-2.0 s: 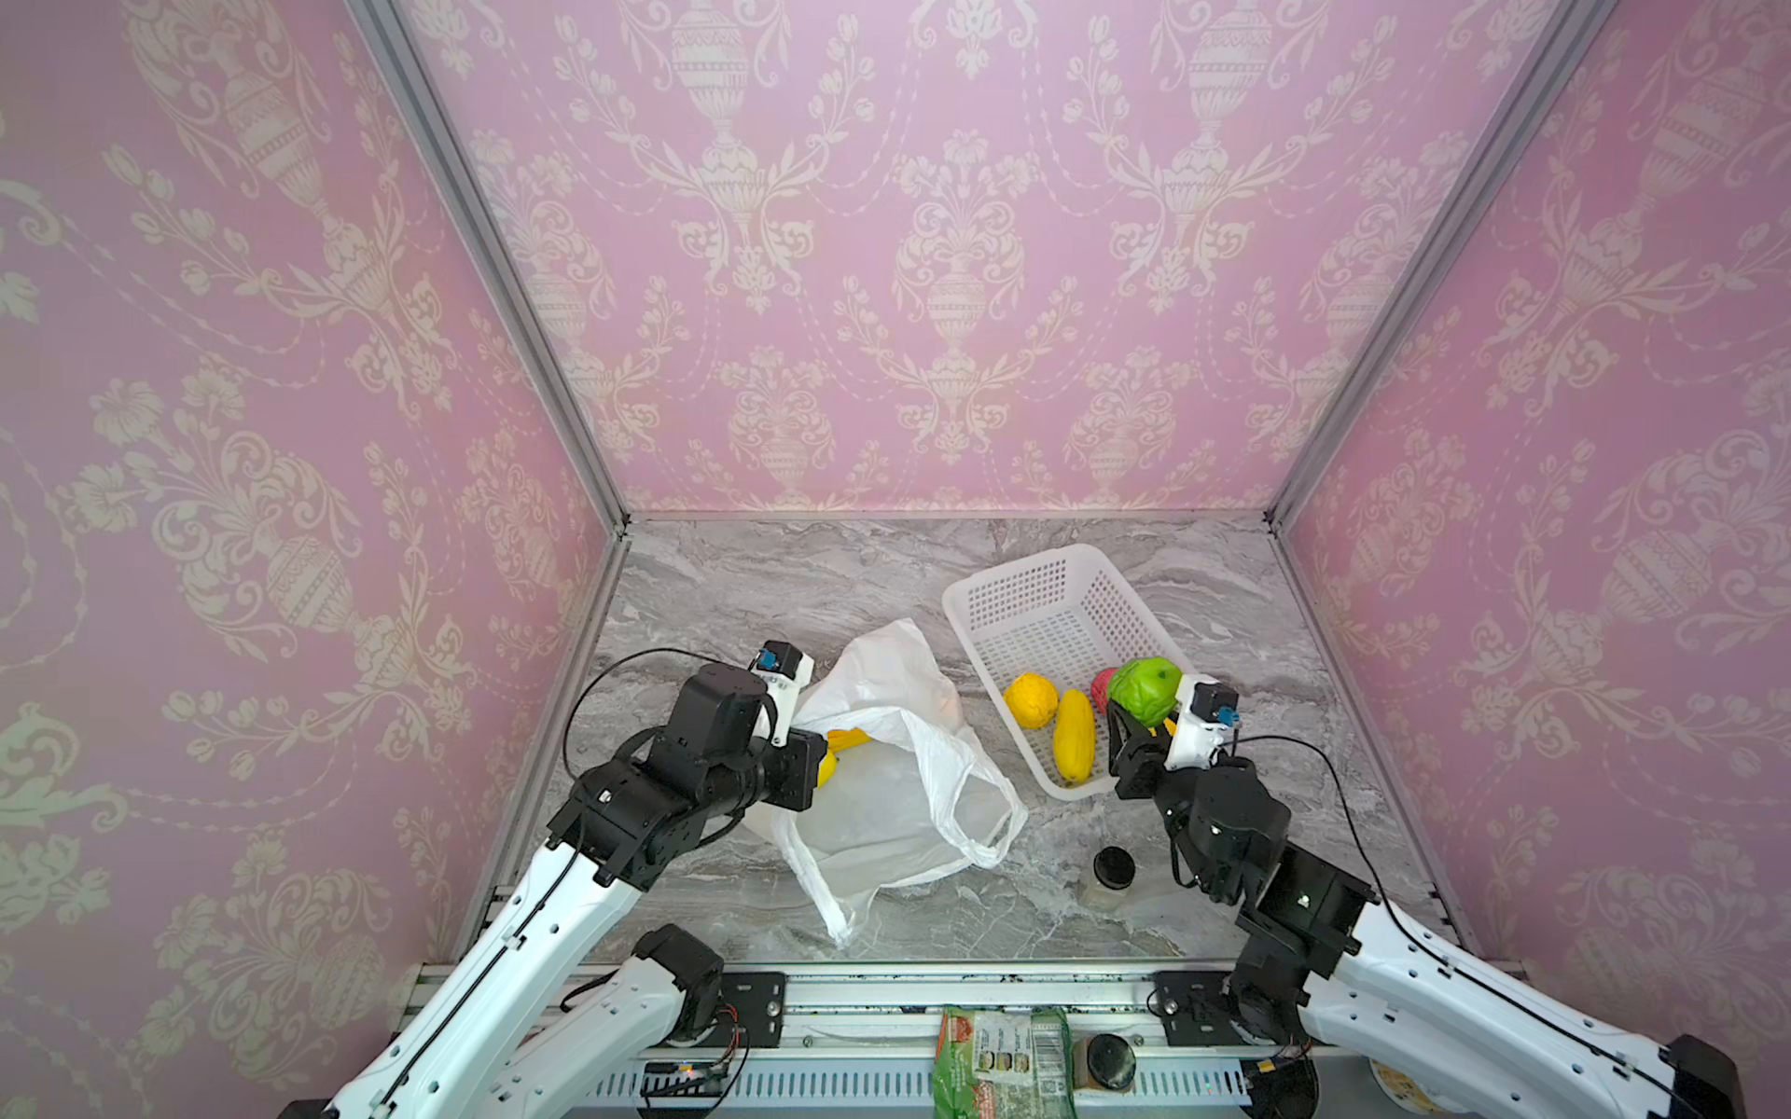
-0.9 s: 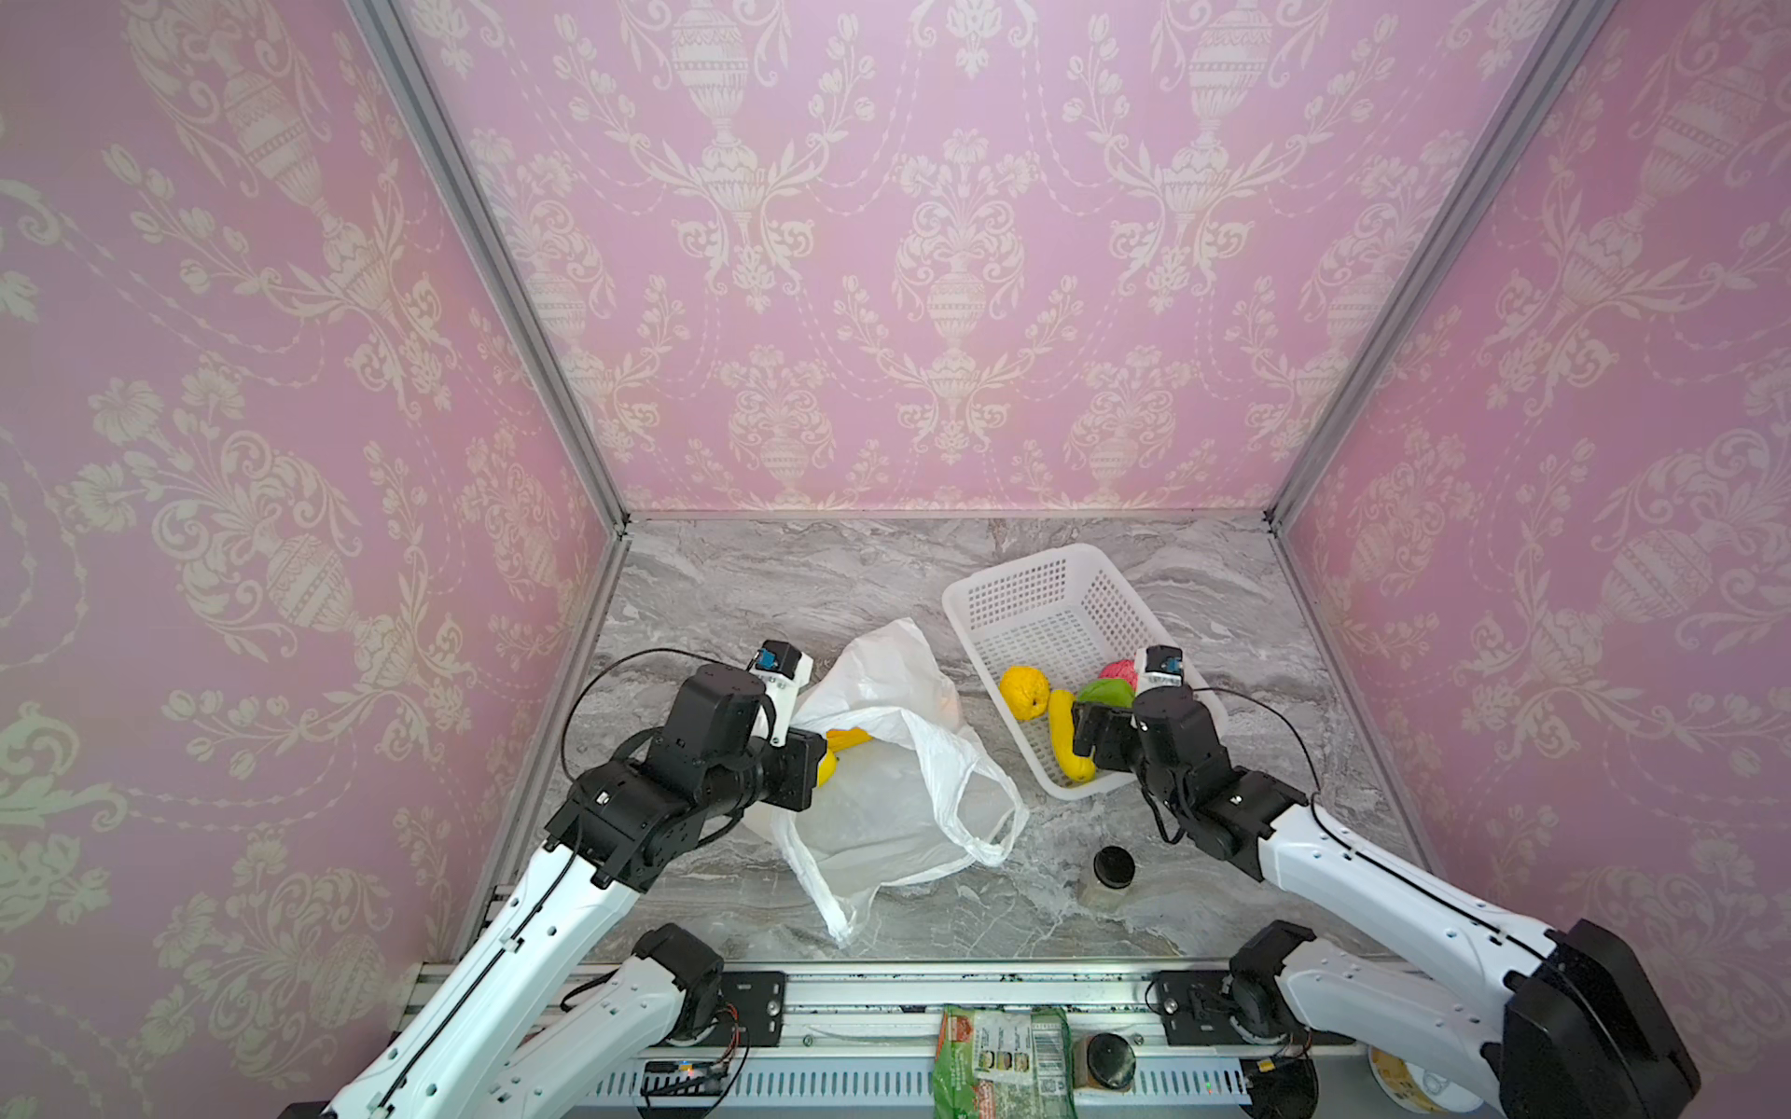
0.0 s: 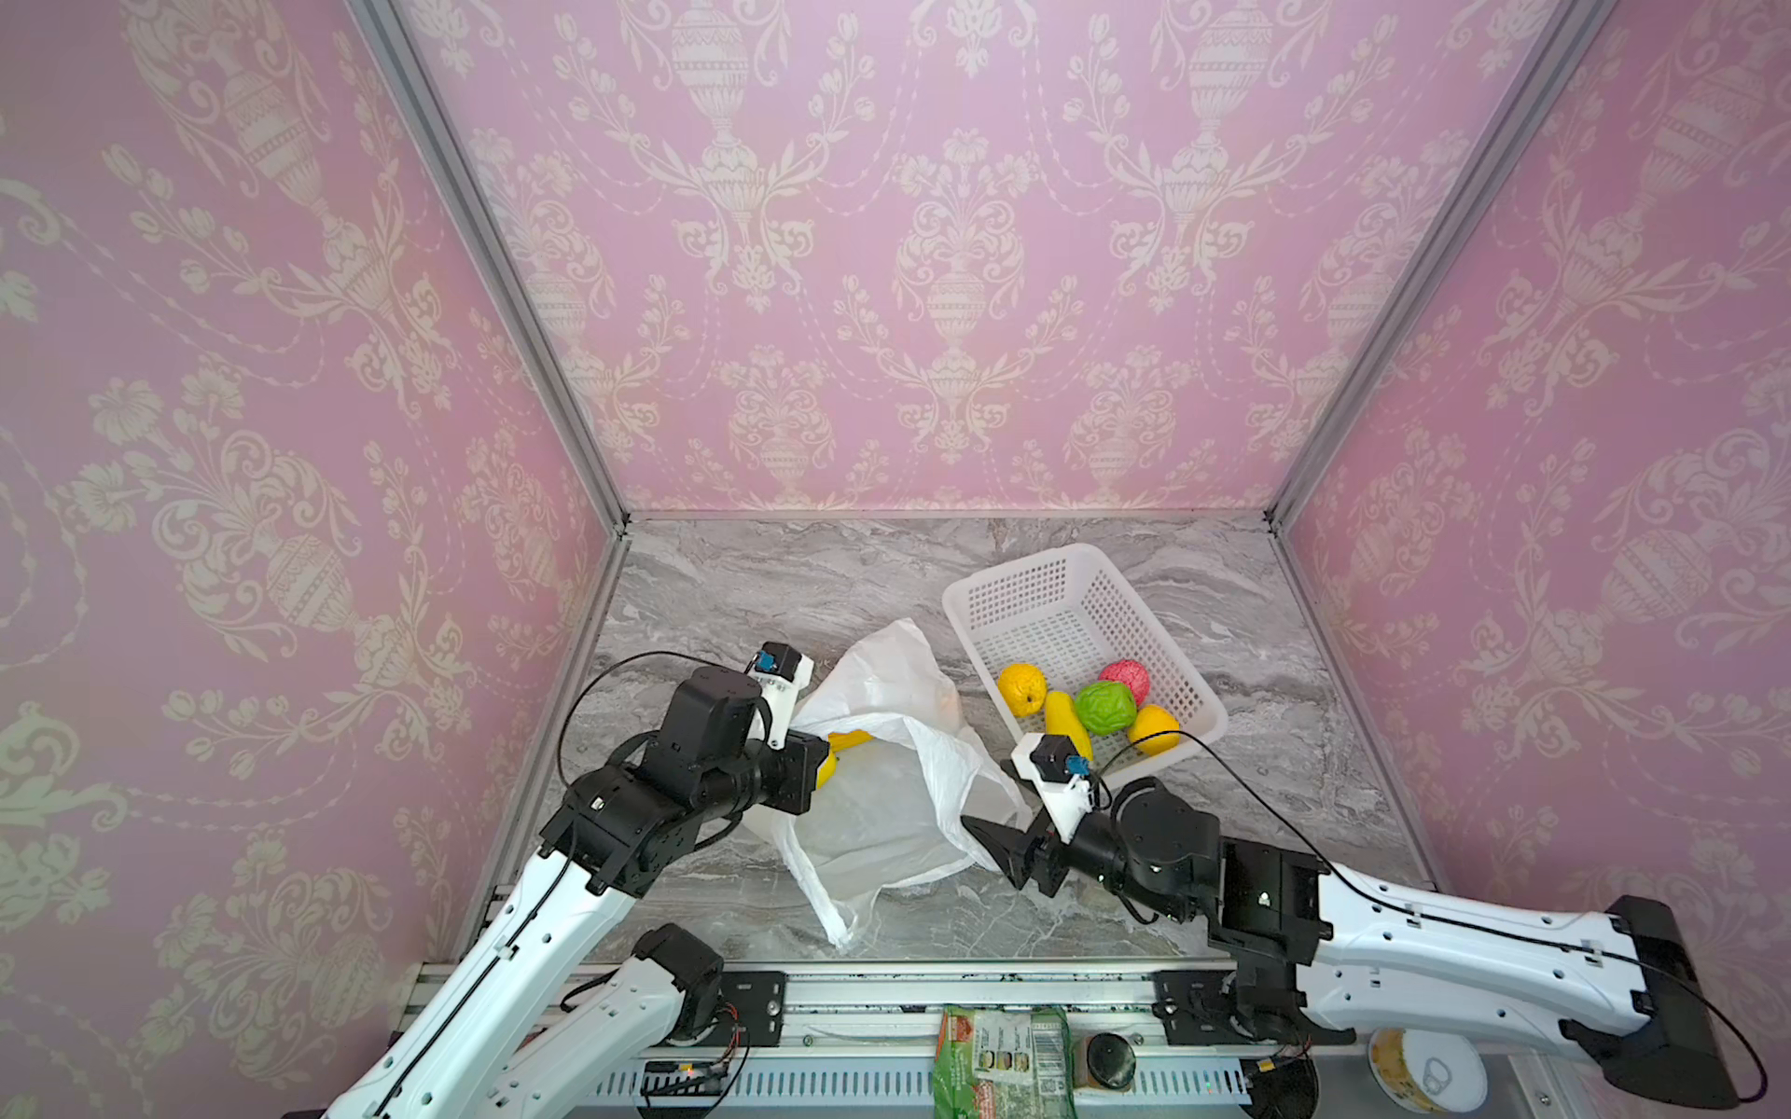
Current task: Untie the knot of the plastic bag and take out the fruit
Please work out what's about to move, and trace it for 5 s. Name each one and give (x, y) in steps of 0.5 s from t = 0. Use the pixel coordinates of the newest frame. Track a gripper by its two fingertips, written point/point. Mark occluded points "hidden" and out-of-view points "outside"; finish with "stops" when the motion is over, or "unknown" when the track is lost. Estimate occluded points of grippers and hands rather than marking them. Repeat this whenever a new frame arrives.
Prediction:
white plastic bag: (884, 772) (880, 772) (882, 771) (882, 770) (879, 769) (872, 767) (852, 767) (851, 747) stops
robot's right gripper: (962, 819)/(999, 768) (910, 864)/(943, 798) (890, 881)/(920, 810) (847, 884)/(873, 828) (842, 829)/(872, 792) (815, 797)/(870, 747) (797, 772)/(852, 727) (819, 736)/(863, 704) (798, 756)/(846, 716) (766, 755)/(804, 718) (756, 767)/(794, 729)

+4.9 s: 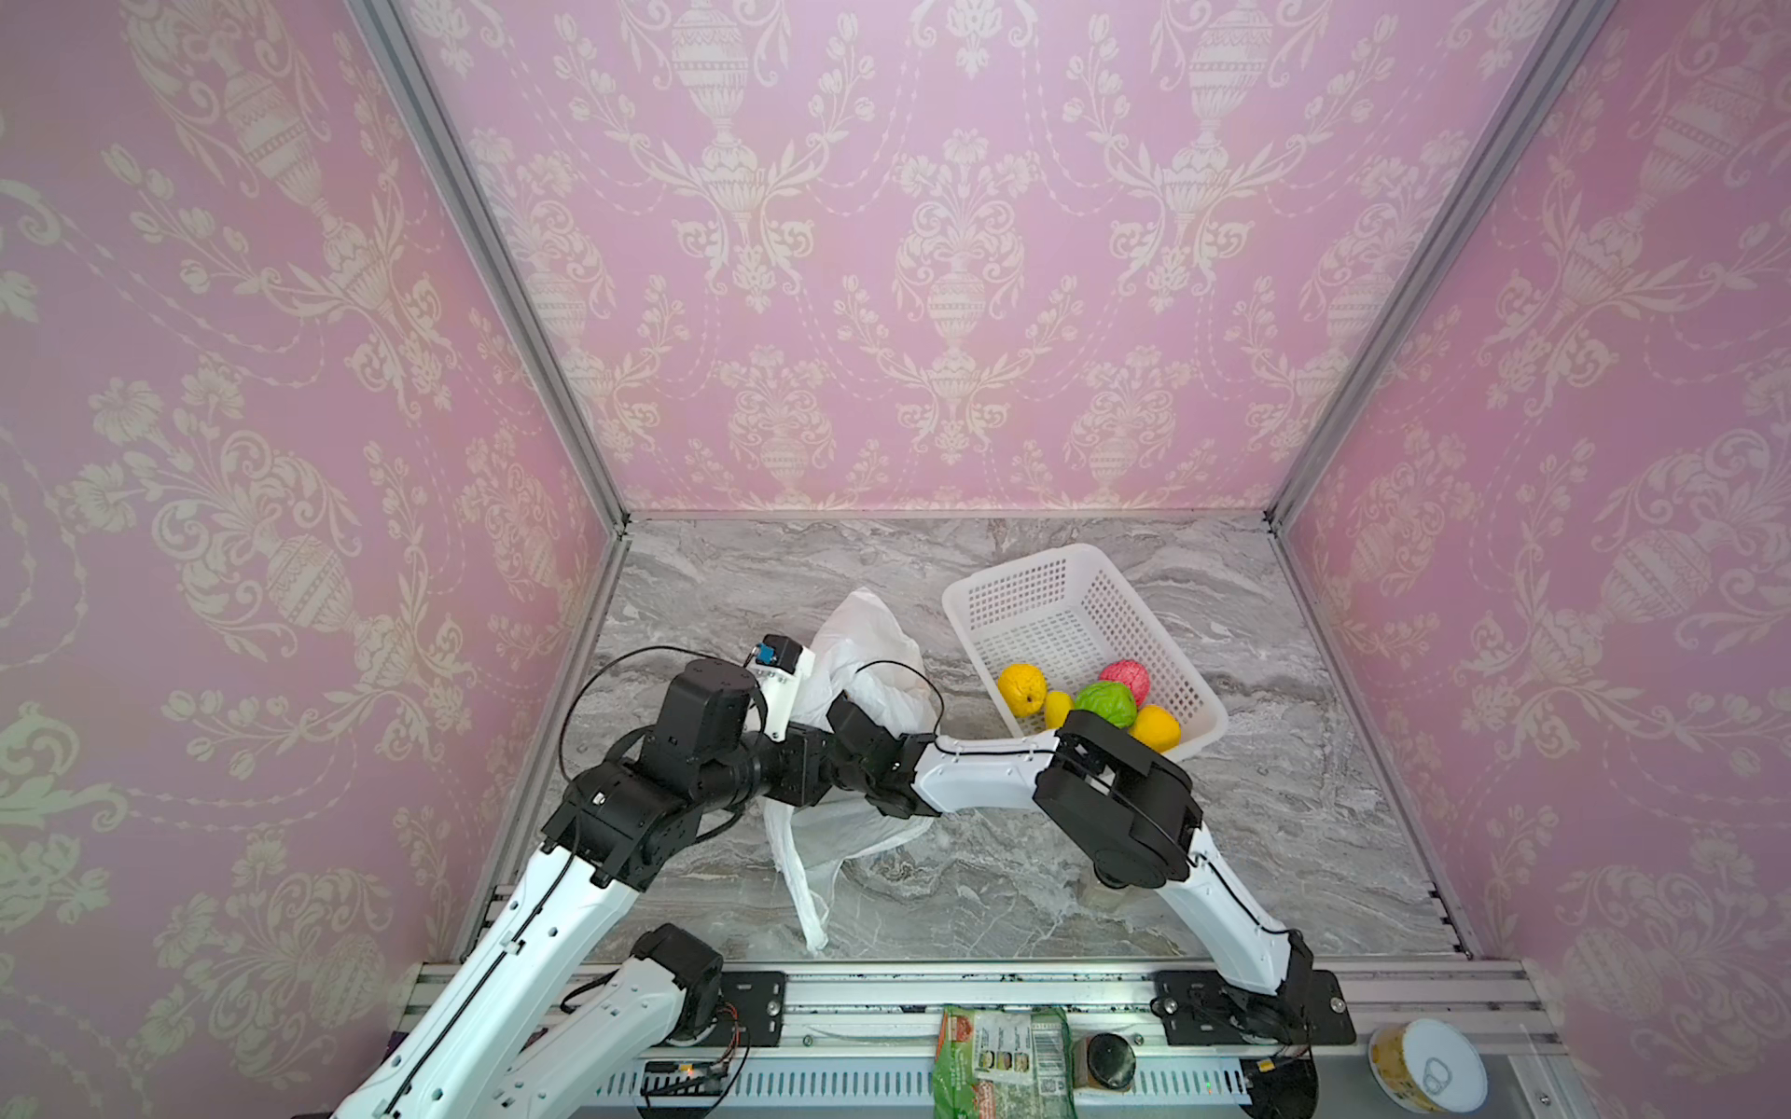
long yellow fruit: hidden hidden (854, 741) (920, 743) (1083, 683) (1102, 687) (1086, 681) (1062, 664) stops
robot's right gripper: (764, 767)/(796, 734) (753, 759)/(777, 735) (831, 756)/(850, 739) (875, 789)/(891, 768) (1066, 697)/(1088, 690) (1099, 694)/(1120, 695) (1084, 701)/(1107, 702) (1040, 659)/(1069, 662) (1033, 647)/(1093, 653) (981, 713)/(1022, 685) (863, 814)/(889, 775)

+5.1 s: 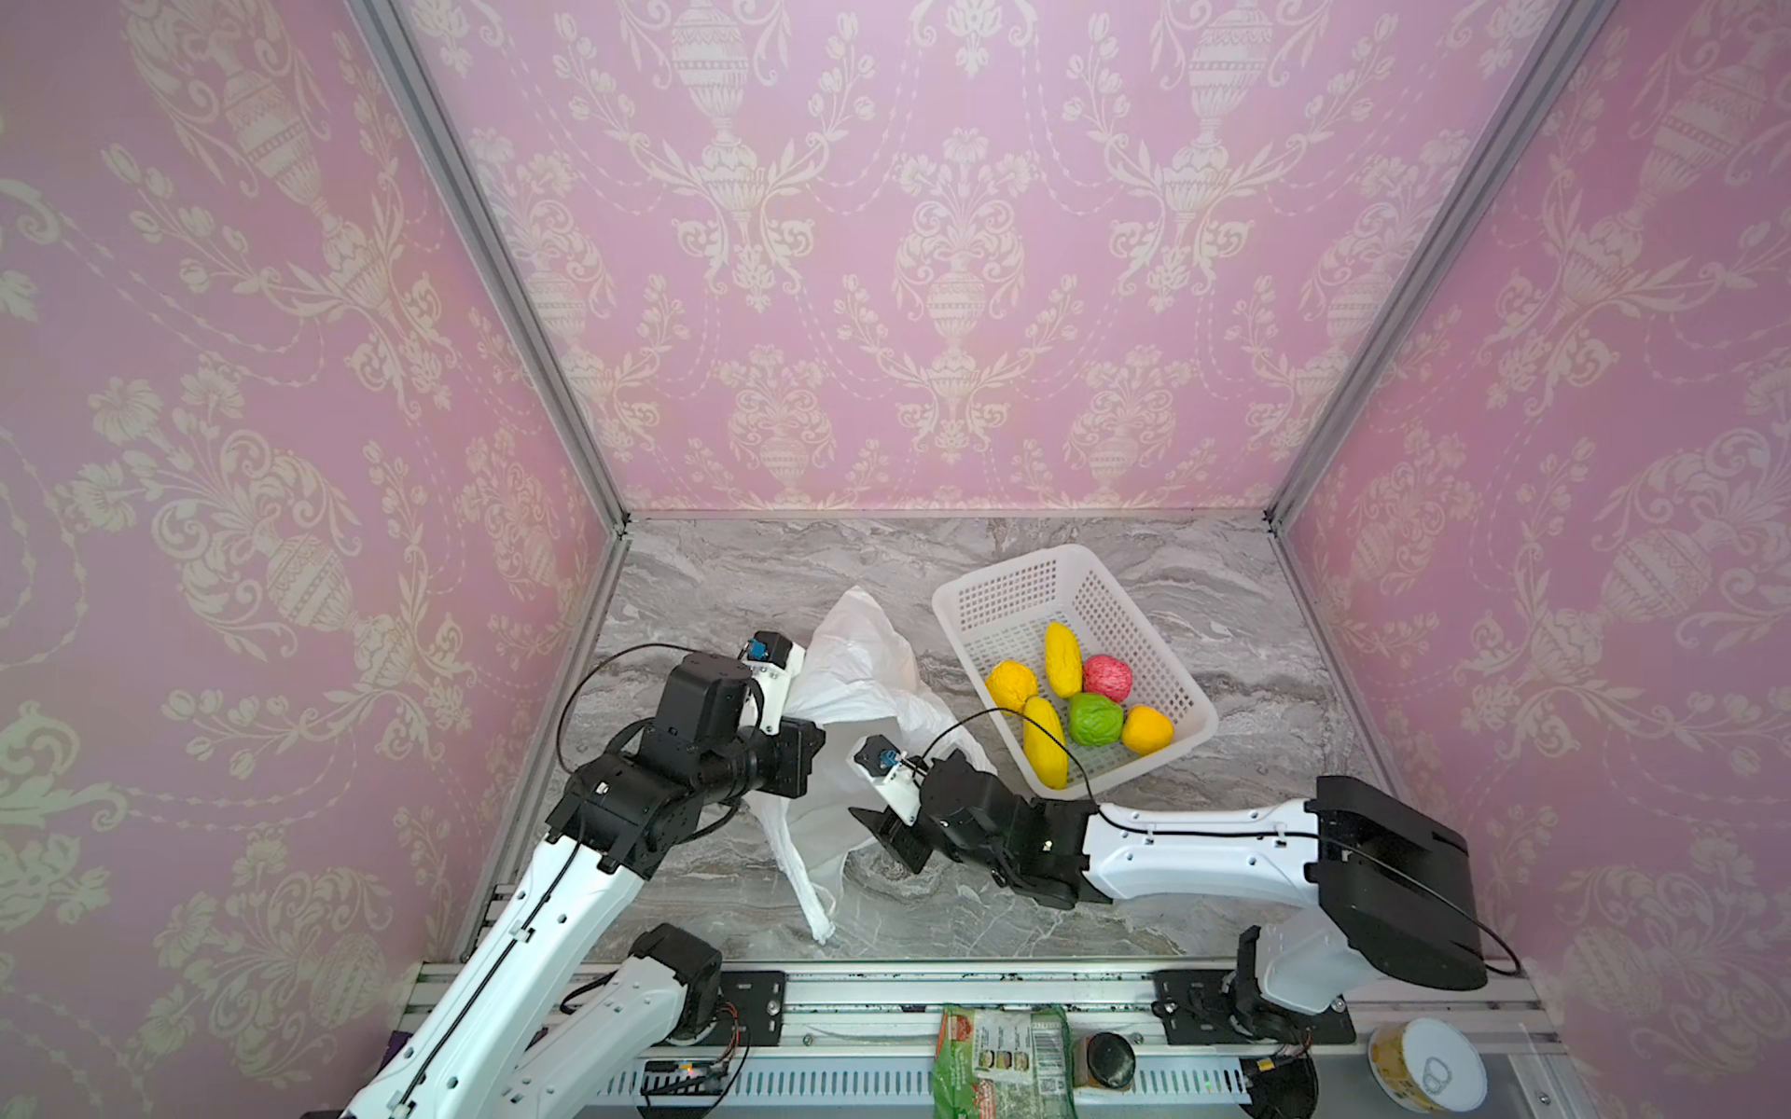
robot's right gripper: (852, 811)/(875, 776) (816, 795)/(841, 768) (807, 771)/(846, 758) (791, 710)/(843, 725) (791, 673)/(844, 698) (831, 683)/(861, 698) (890, 693)/(915, 704) (823, 696)/(879, 705) (794, 705)/(847, 692) (834, 726)/(862, 716) (862, 739)/(887, 726)

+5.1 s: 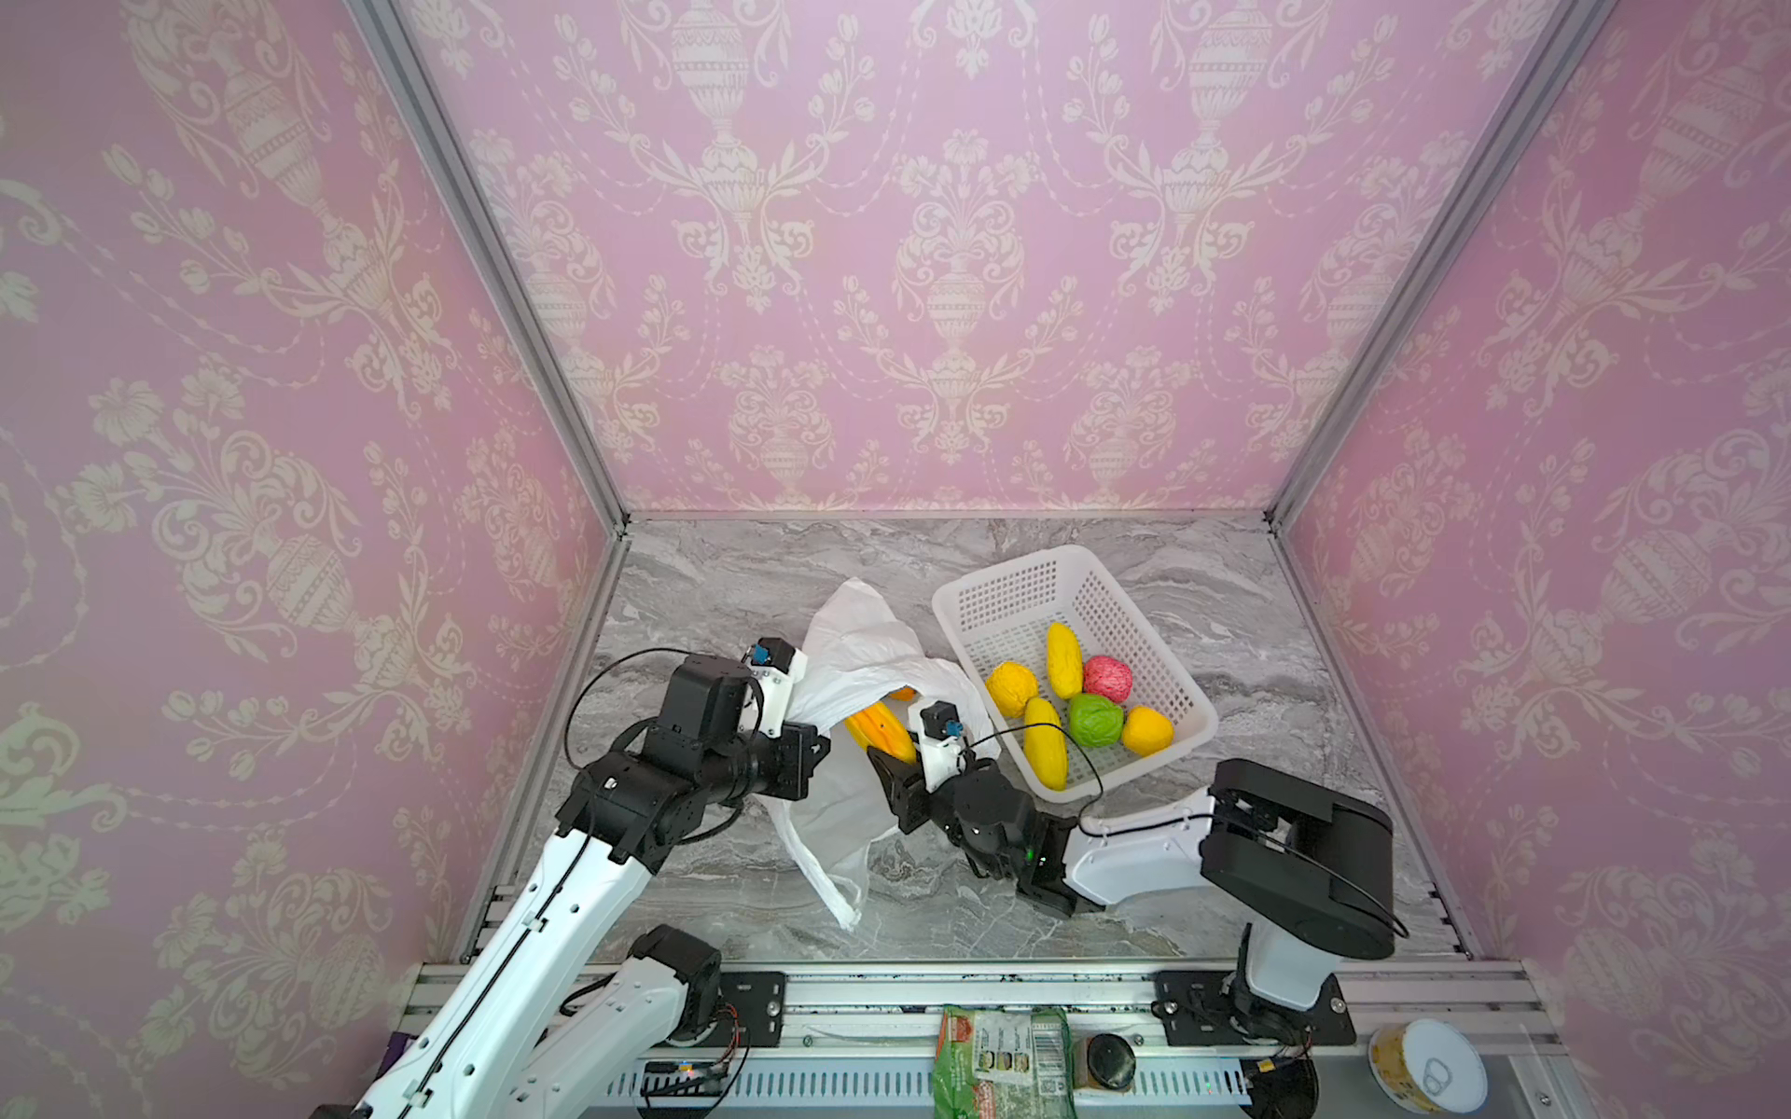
long ridged orange-yellow fruit: (882, 730) (1005, 709) (1156, 653) (1069, 636) (1027, 641) stops
robot's right gripper: (870, 749)/(895, 735) (989, 738)/(1015, 721) (1142, 672)/(1171, 674) (1056, 654)/(1081, 655) (1019, 649)/(1079, 653) (1058, 650)/(1127, 654) (1048, 695)/(1092, 679) (899, 799)/(928, 761) (845, 819)/(869, 789) (815, 787)/(850, 756) (797, 760)/(857, 717)

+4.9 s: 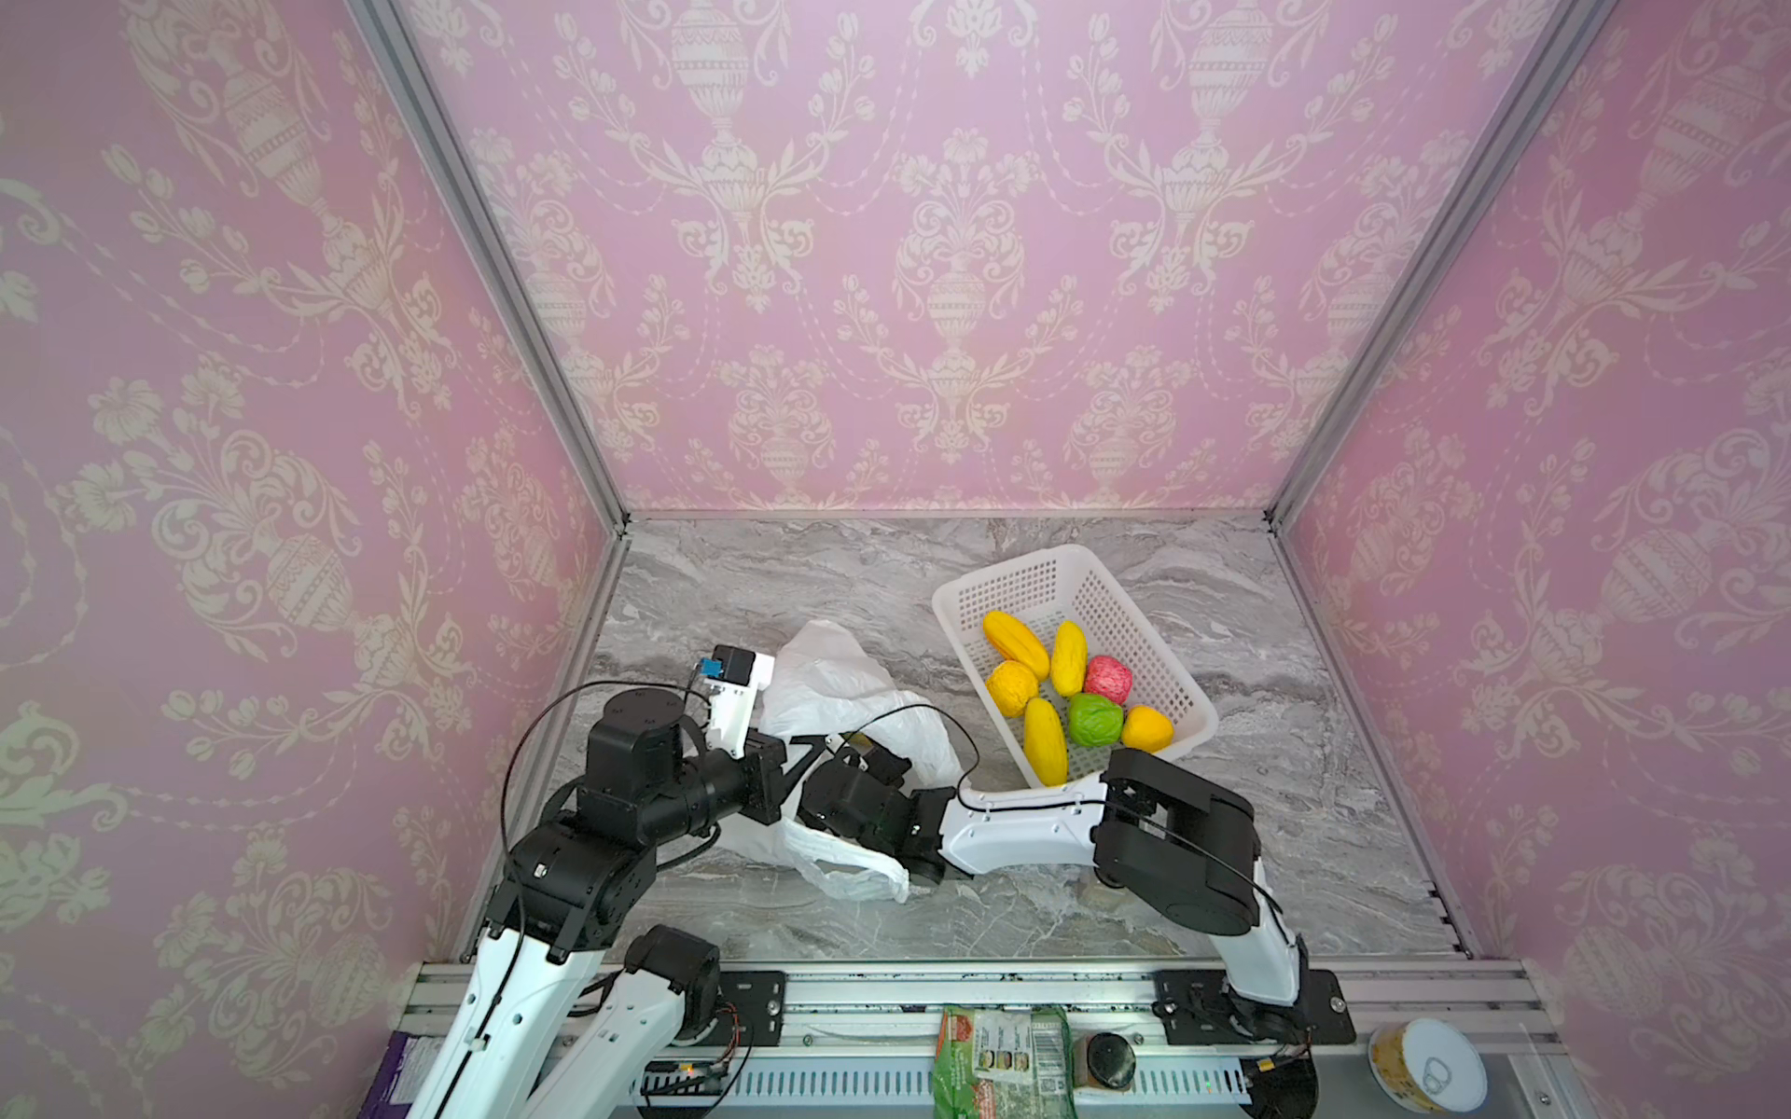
white plastic bag: (851, 761) (848, 753) (851, 760) (858, 779) (857, 783) (872, 778) (902, 791) (901, 794) (897, 795) (905, 800) (913, 805)
oblong green and orange fruit: hidden (860, 717) (872, 736) (889, 773) hidden (918, 775) (926, 793) (924, 797) (925, 819) (943, 832) (962, 845)
robot's left gripper: (823, 743)/(823, 743) (822, 741)/(822, 741) (807, 694)/(808, 694) (796, 726)/(797, 726) (795, 736)/(796, 737) (817, 748)/(818, 749) (839, 802)/(840, 802) (851, 789)/(852, 789) (840, 775)/(841, 776) (826, 753)/(827, 753) (832, 758)/(833, 758)
robot's right gripper: (803, 775)/(861, 730) (826, 722)/(886, 691) (906, 744)/(977, 728) (887, 764)/(959, 749) (854, 757)/(922, 735) (864, 726)/(927, 717) (879, 724)/(937, 724) (868, 738)/(924, 730) (857, 785)/(908, 753) (861, 787)/(890, 764) (900, 790)/(917, 774)

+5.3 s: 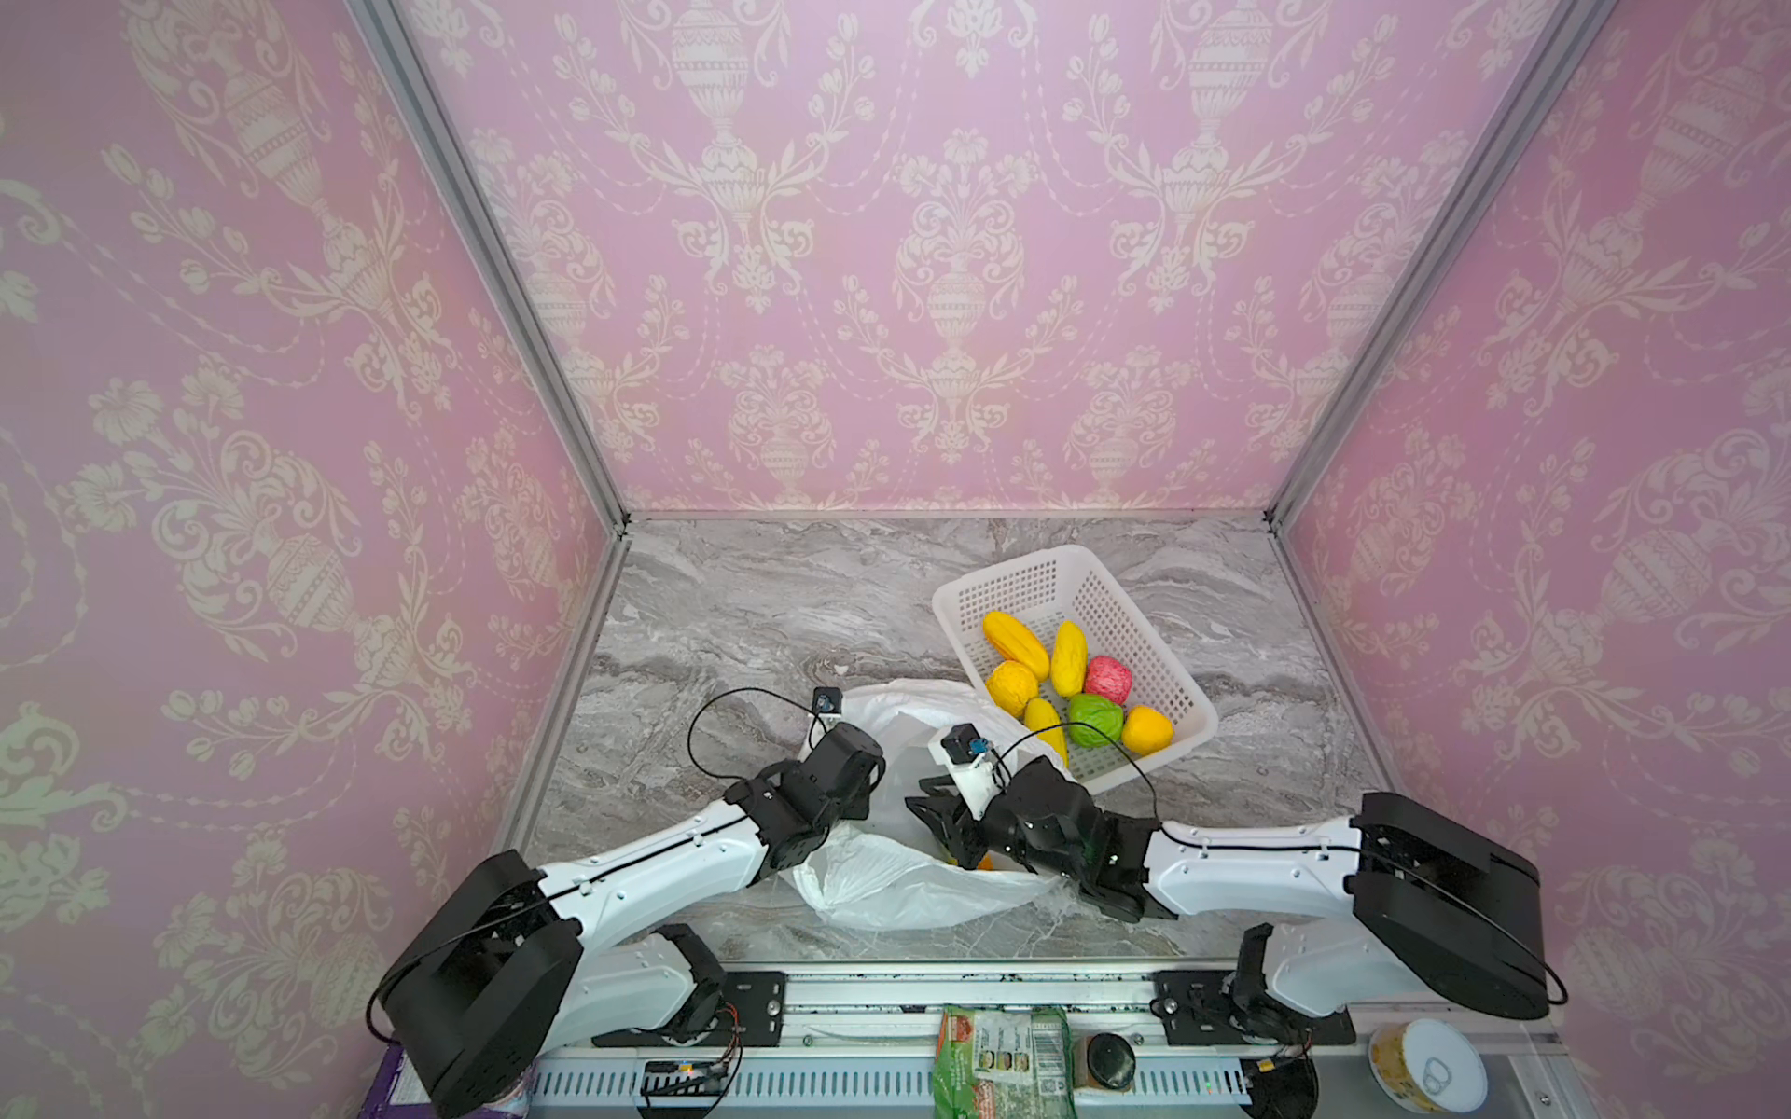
white plastic bag: (918, 808) (913, 801) (909, 794) (904, 786) (900, 784) (895, 780) (899, 776) (893, 761) (865, 686) (826, 611) (800, 571)
oblong green and orange fruit: (974, 853) (957, 833) (940, 812) (923, 792) (920, 788) hidden (937, 753) (952, 757) (1066, 697) (1102, 660) (1100, 649)
robot's left gripper: (840, 765)/(841, 765) (844, 750)/(845, 750) (872, 667)/(873, 667) (859, 737)/(859, 738) (887, 728)/(888, 729) (886, 727)/(886, 728) (876, 729)/(877, 729) (873, 725)/(873, 725) (845, 612)/(846, 612) (802, 540)/(803, 540) (793, 492)/(794, 492)
robot's right gripper: (906, 802)/(918, 787) (928, 786)/(941, 771) (911, 853)/(938, 825) (914, 799)/(958, 767) (925, 793)/(969, 765) (895, 801)/(941, 773) (911, 774)/(936, 760) (934, 784)/(955, 766) (1035, 717)/(1060, 701) (1133, 670)/(1160, 675) (1050, 628)/(1076, 632)

